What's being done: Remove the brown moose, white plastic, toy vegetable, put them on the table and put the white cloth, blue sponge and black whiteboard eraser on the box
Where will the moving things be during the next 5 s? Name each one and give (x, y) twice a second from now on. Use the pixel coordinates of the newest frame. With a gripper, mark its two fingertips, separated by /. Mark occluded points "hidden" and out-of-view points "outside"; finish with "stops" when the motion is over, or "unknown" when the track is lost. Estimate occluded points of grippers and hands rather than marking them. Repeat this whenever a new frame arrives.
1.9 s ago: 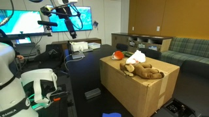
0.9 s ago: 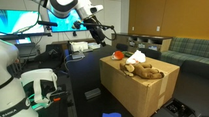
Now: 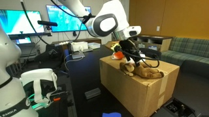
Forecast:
brown plush moose: (141, 71) (142, 71) (144, 71) (151, 73) (159, 86) (156, 106) hidden hidden hidden hidden hidden
gripper: (138, 66)/(129, 61) (144, 74)/(135, 68) (144, 73)/(139, 70) (146, 72)/(145, 71) (159, 80)/(158, 79) outside outside outside outside outside outside

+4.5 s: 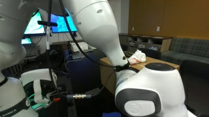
white cloth: hidden hidden hidden hidden hidden hidden hidden hidden (135, 74) (139, 60) (143, 64)
gripper: outside outside outside outside outside outside outside (129, 95)/(129, 95) (138, 62)/(138, 62) (144, 45)/(144, 45) (147, 56)/(147, 56)

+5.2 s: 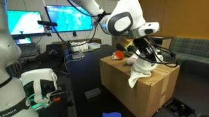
crumpled white plastic bag: (136, 58) (136, 58) (136, 58) (136, 58) (136, 58) (137, 58) (138, 59) (139, 57) (140, 53) (132, 50) (116, 56)
gripper: (149, 62)/(149, 62) (150, 68)/(147, 66) (149, 60)/(142, 56) (144, 53)/(136, 49) (139, 55)/(132, 50) (138, 59)/(131, 54) (140, 62)/(133, 58) (141, 62)/(138, 60) (141, 57)/(140, 56) (135, 52)/(134, 51) (118, 60)/(117, 60)

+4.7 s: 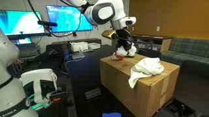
crumpled white plastic bag: (126, 50) (107, 61) (92, 72) (90, 82) (92, 87) (95, 94) (100, 101) (101, 103) stops
gripper: (128, 55)/(127, 54) (109, 66)/(108, 65) (93, 76)/(93, 76) (91, 86)/(90, 85) (93, 91)/(92, 90) (98, 96)/(94, 90) (103, 97)/(98, 90) (111, 103)/(105, 95) (117, 111)/(112, 101) outside/(115, 110) outside/(115, 114)

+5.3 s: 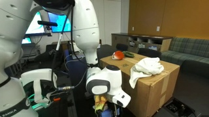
blue sponge: (110, 114) (111, 114) (112, 113) (110, 94) (108, 73) (109, 58) (116, 57) (123, 60) (126, 60) (128, 65) (129, 65)
gripper: outside/(112, 113) outside/(113, 116) outside/(115, 116) (116, 101)/(115, 100) (112, 77)/(111, 76) (114, 58)/(113, 58) (121, 60)/(120, 59) (129, 63)/(128, 62) (134, 60)/(131, 58) (136, 51)/(130, 48) (128, 50)/(122, 47)

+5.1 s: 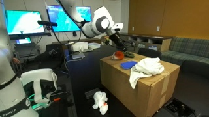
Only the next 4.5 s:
red toy vegetable with green leaves: (122, 55) (123, 55) (123, 55) (124, 55) (121, 54) (106, 51) (94, 60) (83, 70) (83, 73) (86, 75)
gripper: (125, 51)/(120, 48) (121, 56)/(116, 52) (122, 58)/(117, 54) (122, 59)/(119, 56) (118, 55)/(117, 54) (104, 51)/(103, 50) (88, 57)/(86, 56) (79, 70)/(78, 69) (81, 76)/(80, 75) (85, 75)/(84, 74)

